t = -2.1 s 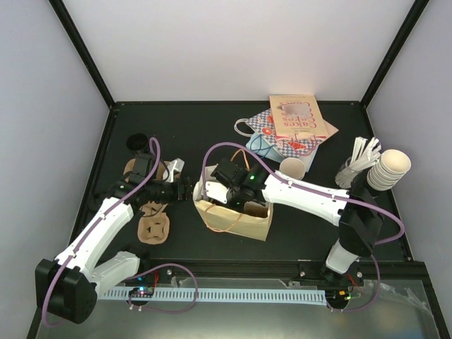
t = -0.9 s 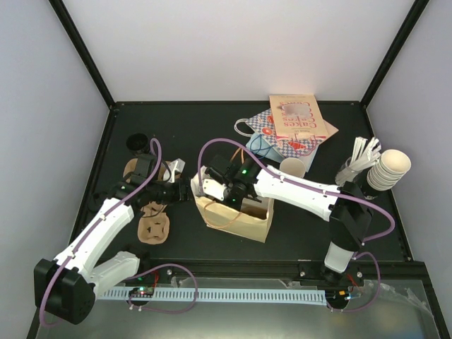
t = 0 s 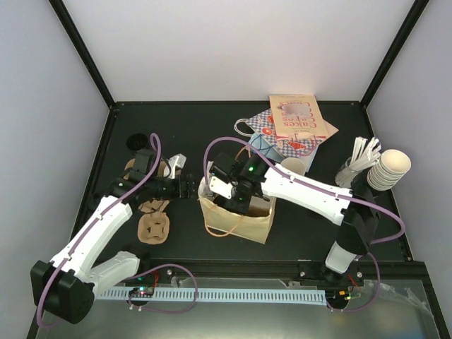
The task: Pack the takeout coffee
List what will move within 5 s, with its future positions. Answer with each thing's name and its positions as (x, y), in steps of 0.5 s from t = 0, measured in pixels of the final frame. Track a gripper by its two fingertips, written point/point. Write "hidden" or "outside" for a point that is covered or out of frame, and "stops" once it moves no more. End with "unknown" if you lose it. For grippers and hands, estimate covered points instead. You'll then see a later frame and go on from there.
cream paper bag with handles: (237, 207) (237, 203) (238, 203) (238, 205) (237, 205) (236, 201) (234, 197) (233, 192) (233, 189) (233, 187) (234, 185)
robot's left gripper: (191, 190)/(206, 187) (180, 182)/(201, 181) (185, 175)/(198, 179) (193, 174)/(203, 178) (200, 178)/(207, 182) (199, 183)/(206, 185) (196, 183)/(204, 185) stops
robot's right gripper: (230, 217)/(238, 190) (231, 215)/(239, 188) (231, 215)/(238, 188) (232, 217)/(239, 189) (232, 218)/(238, 190) (231, 217)/(237, 189) (231, 213)/(238, 184) stops

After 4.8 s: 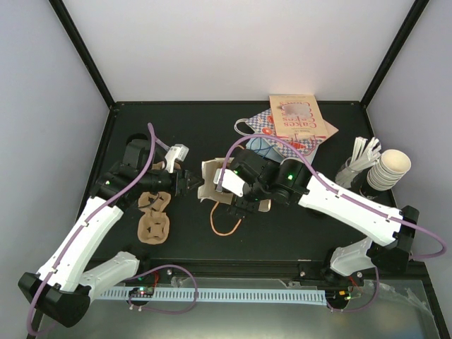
cream paper bag with handles: (234, 186) (235, 183) (239, 169) (243, 159) (245, 155) (245, 155) (245, 155) (245, 155) (244, 155) (232, 162) (226, 175)
coffee cup with black lid: hidden hidden (228, 171) hidden hidden hidden hidden hidden hidden hidden (213, 183)
robot's left gripper: (196, 180)/(204, 182) (196, 180)/(204, 182) (198, 176)/(206, 177) (196, 157)/(211, 158) (169, 144)/(193, 144) (182, 147)/(205, 147) (193, 142)/(217, 144) (203, 129)/(225, 131) (212, 139)/(215, 140) (201, 153)/(201, 153) (192, 173)/(192, 173)
robot's right gripper: (229, 211)/(238, 181) (230, 210)/(238, 179) (229, 208)/(238, 177) (229, 206)/(238, 175) (238, 181)/(258, 151) (262, 154)/(293, 139) (277, 154)/(310, 146) (278, 153)/(311, 146) (276, 153)/(309, 147) (272, 154)/(304, 145) (267, 158)/(297, 145)

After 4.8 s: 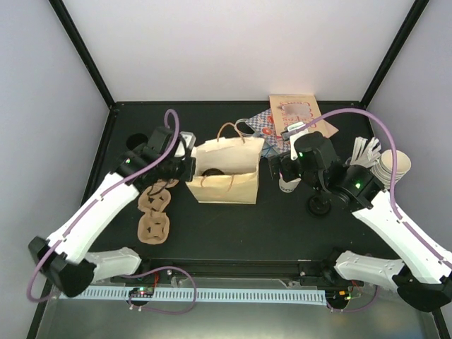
cream paper bag with handles: (226, 171) (226, 182) (225, 190) (225, 195) (223, 199) (221, 203) (220, 208) (221, 209) (224, 194) (226, 173) (223, 157)
coffee cup with black lid: (213, 180) (212, 188) (212, 194) (211, 196) (211, 198) (211, 200) (213, 201) (214, 200) (216, 193) (217, 179) (215, 164)
brown pulp cup carrier: hidden hidden (228, 193) (228, 196) (227, 196) (226, 198) (227, 203) (228, 204) (230, 198) (231, 185) (228, 171)
robot's left gripper: (194, 167)/(194, 167) (192, 185)/(192, 185) (192, 198)/(192, 198) (192, 203)/(192, 203) (193, 204)/(193, 204) (193, 208)/(193, 208) (187, 204)/(188, 205) (188, 204)/(188, 204) (192, 182)/(193, 182) (195, 151)/(195, 151) (194, 134)/(194, 134)
robot's right gripper: (269, 156)/(299, 145) (267, 157)/(298, 145) (269, 162)/(300, 154) (267, 161)/(298, 153) (267, 166)/(296, 158) (259, 178)/(285, 168) (252, 200)/(273, 185) (254, 197)/(275, 182) (282, 166)/(313, 164) (290, 174)/(320, 174) (286, 179)/(315, 179)

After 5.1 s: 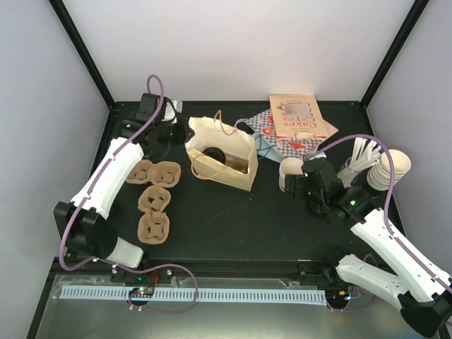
robot's left gripper: (193, 133)/(193, 133) (179, 133)/(196, 129) (125, 147)/(144, 138) (128, 153)/(149, 141) (134, 155)/(154, 144) (146, 163)/(165, 156) (150, 160)/(168, 153) stops
robot's right gripper: (286, 178)/(315, 178) (284, 179)/(313, 178) (282, 176)/(311, 175) (293, 169)/(324, 170) (340, 152)/(368, 162) (382, 155)/(397, 168) (403, 161)/(414, 179) (402, 162)/(415, 184) (403, 159)/(412, 173) (399, 156)/(409, 169) (404, 168)/(412, 180)

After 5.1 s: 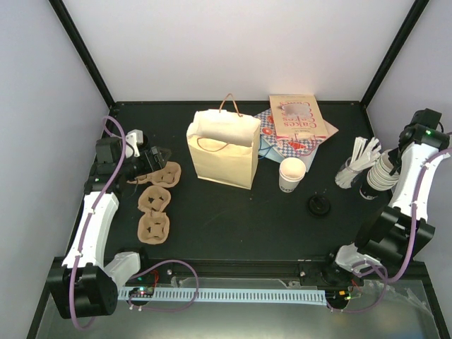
robot's right gripper: (403, 168)/(411, 179) (401, 169)/(405, 174) (404, 168)/(406, 171) (410, 160)/(413, 164) (410, 160)/(414, 167) (404, 164)/(410, 172) (402, 166)/(407, 174) (400, 168)/(405, 175) (401, 168)/(405, 174) (403, 170)/(403, 171) (407, 164)/(408, 164)

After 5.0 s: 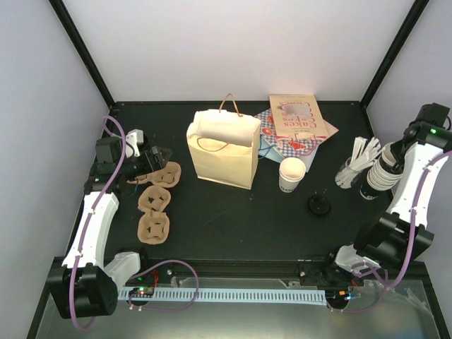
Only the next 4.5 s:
open black paper cup: (392, 160) (409, 137) (350, 104) (295, 143) (263, 175) (250, 204) (249, 208) stops
white wrapped straw: (362, 163) (376, 150) (341, 163) (310, 186) (304, 191) stops
robot's right gripper: (407, 164)/(408, 165) (429, 145)/(429, 145) (374, 110)/(375, 110) (299, 147)/(300, 147) (277, 166)/(278, 166) (261, 195)/(262, 195) (261, 199)/(261, 199) (262, 196)/(268, 194) (283, 183)/(290, 182) (287, 196)/(299, 197)

